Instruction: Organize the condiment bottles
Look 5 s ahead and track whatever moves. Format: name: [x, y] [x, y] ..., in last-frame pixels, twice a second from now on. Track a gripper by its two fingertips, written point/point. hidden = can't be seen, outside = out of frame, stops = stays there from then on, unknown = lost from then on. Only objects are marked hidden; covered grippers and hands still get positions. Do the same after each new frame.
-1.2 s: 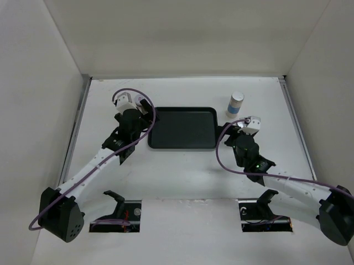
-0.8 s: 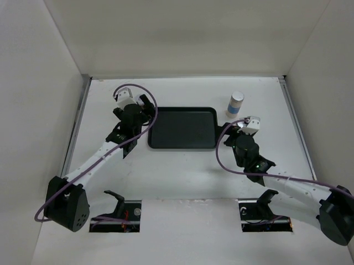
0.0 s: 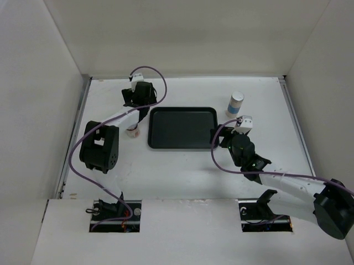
blue-label shaker with white cap: [235, 104] [235, 104] [235, 104] [235, 104] [235, 104] [235, 104] [235, 104] [222, 107] [202, 113] stops
robot's left gripper: [132, 102]/[149, 98] [133, 101]/[145, 99] [143, 91]/[156, 88] [161, 113]/[175, 112] [155, 112]/[170, 110] [170, 135]/[176, 135] [171, 133]/[178, 134] [169, 133]/[176, 133] [168, 132]/[175, 132] stops
robot's right gripper: [211, 129]/[229, 131] [211, 129]/[228, 130] [212, 128]/[229, 130] [214, 126]/[231, 128] [220, 110]/[223, 110] [231, 91]/[250, 96] [232, 95]/[244, 97] [218, 86]/[231, 87] [194, 104]/[212, 103] [231, 105]/[251, 110] [236, 120]/[250, 124]

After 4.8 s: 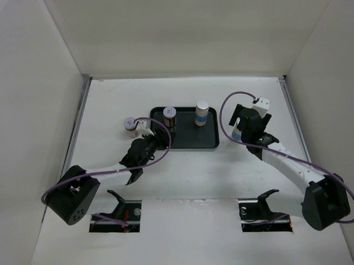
orange-brown jar with white lid: [132, 127] [132, 127] [132, 127] [132, 127] hidden hidden hidden [167, 129] hidden [166, 132] [166, 132]
blue-label shaker with silver cap: [240, 131] [240, 131] [187, 123] [189, 127] stops
robot's left gripper: [168, 133]/[175, 132] [156, 129]/[162, 129] [125, 133]/[136, 125] [115, 144]/[128, 132] [118, 128]/[135, 118] [120, 126]/[136, 119] [123, 123]/[135, 118] [157, 121]/[170, 120] [157, 126]/[174, 125] [143, 113]/[164, 108] [140, 132]/[159, 126]
robot's right gripper: [236, 116]/[255, 122] [236, 119]/[249, 122] [181, 115]/[194, 113] [177, 120]/[194, 116] [198, 115]/[217, 113] [205, 128]/[223, 127] [206, 127]/[223, 127] [208, 125]/[225, 126] [209, 126]/[226, 127] [211, 125]/[228, 127] [221, 121]/[238, 125]

